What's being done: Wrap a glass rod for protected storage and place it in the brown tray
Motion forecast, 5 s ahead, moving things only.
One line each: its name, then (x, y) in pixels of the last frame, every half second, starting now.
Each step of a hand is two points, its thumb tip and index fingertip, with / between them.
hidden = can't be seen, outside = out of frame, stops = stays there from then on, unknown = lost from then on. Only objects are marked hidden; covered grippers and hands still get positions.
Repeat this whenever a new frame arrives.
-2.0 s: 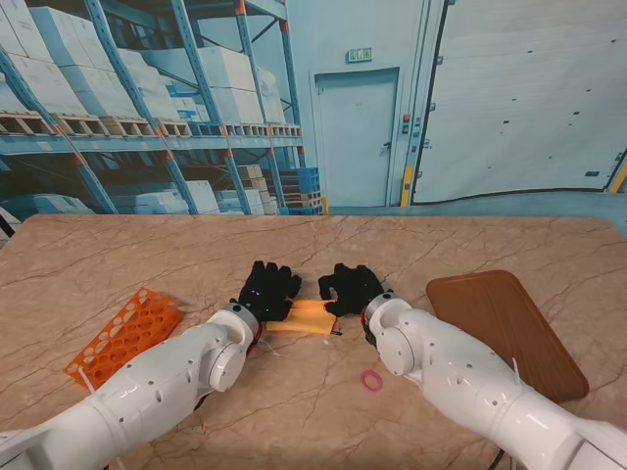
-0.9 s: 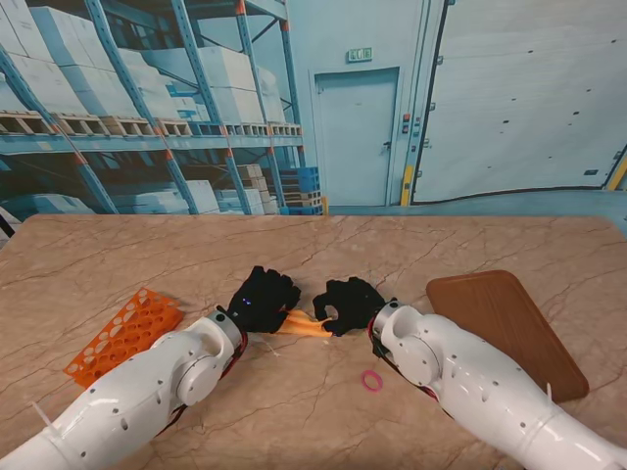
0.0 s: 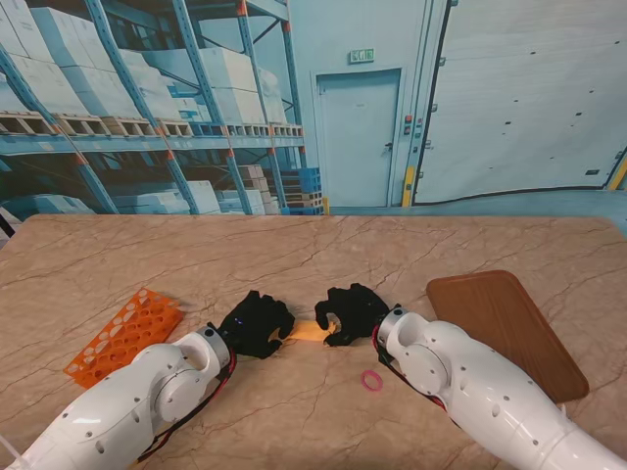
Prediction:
orange cloth: (304, 331) (304, 331) (305, 332) (306, 329) (308, 323) (310, 320) (310, 318) (309, 318) (306, 317) (304, 314) (305, 307)
left robot hand: (279, 343)/(286, 331) (283, 339)/(289, 327) (287, 335)/(292, 323) (290, 329)/(293, 317) (293, 321)/(293, 310) (298, 310)/(299, 295) (310, 316)/(311, 294) (317, 323)/(322, 296) (317, 321)/(325, 299) (317, 318)/(322, 295) (318, 311)/(323, 292)
right robot hand: (326, 341)/(324, 327) (325, 338)/(325, 324) (324, 335)/(326, 321) (325, 331)/(325, 317) (327, 326)/(322, 310) (330, 321)/(324, 308) (331, 319)/(326, 307) (330, 316)/(326, 305) (330, 313)/(327, 301) (328, 310)/(325, 299) (329, 306)/(326, 294)

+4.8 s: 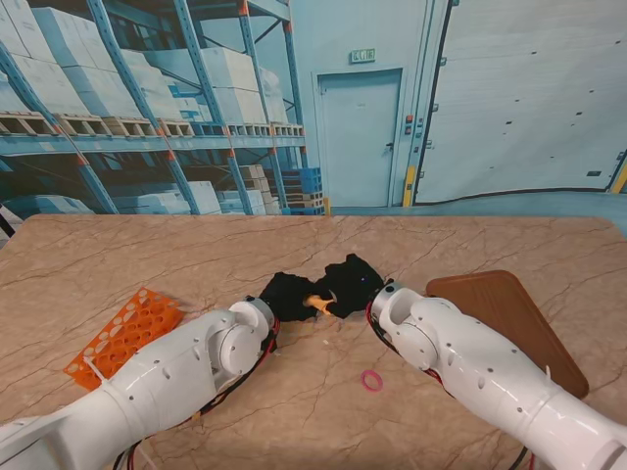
orange cloth: (304, 308) (306, 306) (308, 303) (310, 302) stops
left robot hand: (316, 311)/(322, 293) (320, 310)/(324, 291) (324, 308)/(326, 290) (327, 307)/(328, 290) (329, 307)/(332, 287) (334, 308)/(327, 284) (341, 309)/(328, 284) (340, 302)/(328, 284) (339, 298)/(327, 285) (336, 305)/(328, 288) (338, 305)/(329, 289)
right robot hand: (328, 307)/(324, 296) (331, 304)/(328, 292) (334, 300)/(332, 289) (336, 298)/(335, 287) (338, 296)/(334, 285) (350, 293)/(348, 286) (357, 294)/(355, 287) (354, 296)/(351, 289) (351, 299)/(348, 291) (347, 303)/(344, 294) (346, 304)/(343, 294)

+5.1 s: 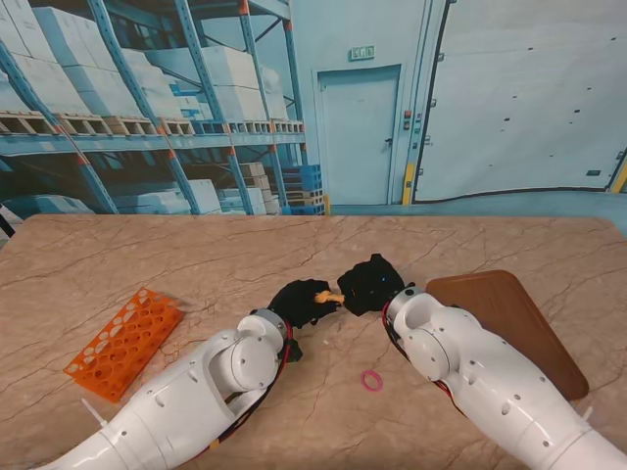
orange cloth: (312, 300) (315, 297) (309, 292) (307, 301) (299, 298) (297, 299) (298, 300) (299, 301) (302, 302) (306, 305) (307, 306)
glass rod with blue tip: hidden (316, 296) (311, 291) (309, 300) (301, 297) (299, 298) (300, 299) (301, 300) (304, 301) (308, 305) (309, 306)
pink elastic band: (371, 381) (371, 381) (371, 381) (371, 381) (371, 381) (371, 381) (375, 381) (379, 388) (374, 368) (358, 320) (349, 311)
left robot hand: (339, 305)/(329, 289) (345, 299)/(327, 286) (339, 293)/(322, 280) (340, 310)/(320, 288) (326, 303)/(312, 285) (325, 303)/(311, 286) (327, 303)/(312, 287) (328, 304)/(312, 288) (331, 307)/(315, 290) (337, 313)/(320, 293) (338, 318)/(321, 294)
right robot hand: (346, 304)/(343, 294) (353, 302)/(349, 285) (371, 314)/(368, 283) (367, 361)/(362, 329) (370, 376)/(357, 344) (371, 383)/(356, 351) (374, 385)/(358, 353) (374, 386)/(366, 373) (370, 363)/(366, 354) (355, 315)/(353, 306) (346, 306)/(344, 297)

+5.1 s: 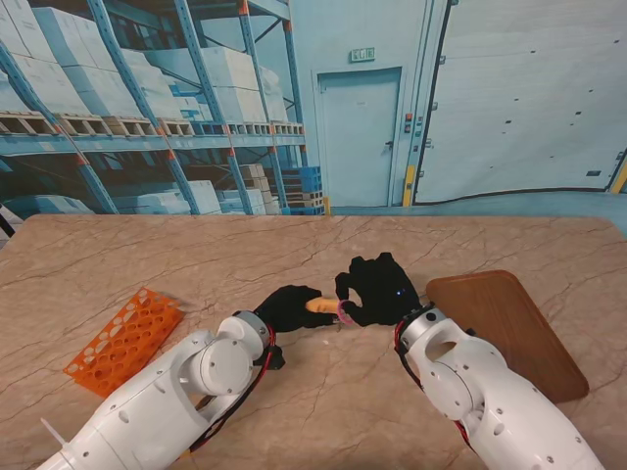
pink elastic band: (347, 311) (343, 309) (343, 307) (342, 304) (342, 302) (341, 304) (340, 299) (339, 298) (337, 298) (336, 294) (338, 292)
left robot hand: (338, 319)/(321, 294) (341, 328)/(324, 297) (342, 321)/(326, 297) (342, 314)/(327, 297) (343, 308)/(328, 296) (343, 305)/(328, 295) (342, 300)/(329, 294) (340, 296)/(329, 293) (337, 293)/(328, 292) (335, 288)/(326, 288) (337, 287)/(327, 286)
right robot hand: (344, 305)/(342, 297) (341, 302)/(338, 293) (343, 300)/(341, 291) (346, 298)/(344, 289) (349, 298)/(347, 288) (354, 304)/(354, 291) (346, 302)/(347, 293) (346, 315)/(350, 301) (347, 329)/(353, 311) (349, 334)/(352, 316) (351, 313)/(353, 300)

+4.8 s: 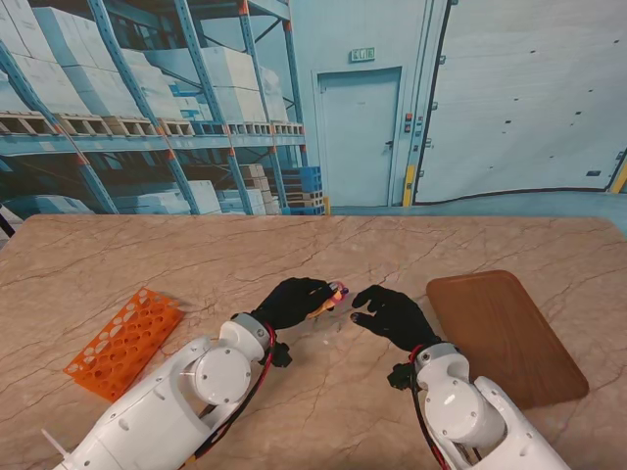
pink elastic band: (337, 292) (339, 293) (339, 292) (339, 294) (339, 301) (340, 305) (343, 305) (343, 305) (345, 304) stops
left robot hand: (336, 286)/(326, 286) (338, 288)/(328, 286) (337, 287)/(328, 285) (338, 286)/(327, 284) (340, 289)/(326, 284) (339, 288)/(325, 282) (338, 290)/(325, 282) (338, 293)/(327, 284) (343, 299)/(334, 288) (347, 305)/(340, 292) (347, 304)/(339, 290)
right robot hand: (352, 316)/(355, 305) (349, 306)/(349, 292) (346, 300)/(346, 287) (344, 299)/(345, 287) (341, 310)/(343, 296) (345, 316)/(345, 302) (349, 315)/(350, 304) (349, 311)/(349, 301) (350, 310)/(350, 298) stops

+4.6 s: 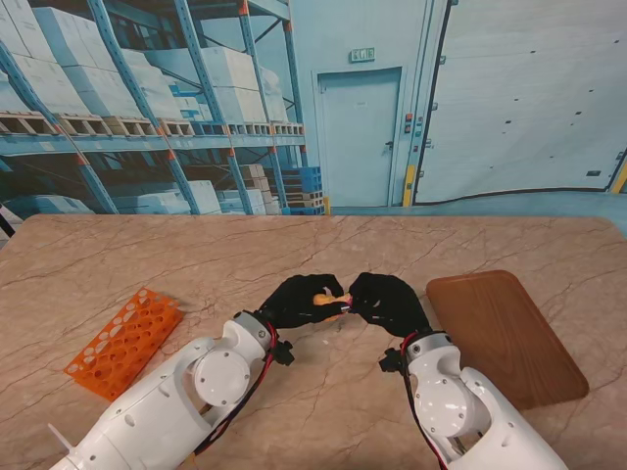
left robot hand: (348, 306)/(341, 293) (347, 304)/(339, 289) (346, 302)/(337, 286) (346, 299)/(335, 283) (345, 297)/(333, 281) (345, 295)/(332, 280) (344, 298)/(332, 282) (343, 302)/(333, 284) (344, 305)/(334, 287) stops
right robot hand: (351, 308)/(351, 296) (350, 307)/(350, 294) (350, 306)/(349, 293) (350, 305)/(349, 292) (354, 305)/(352, 293) (357, 304)/(354, 295) (356, 299)/(353, 290) (355, 294)/(352, 285) (355, 291)/(352, 283) (355, 297)/(352, 289) (356, 299)/(352, 292)

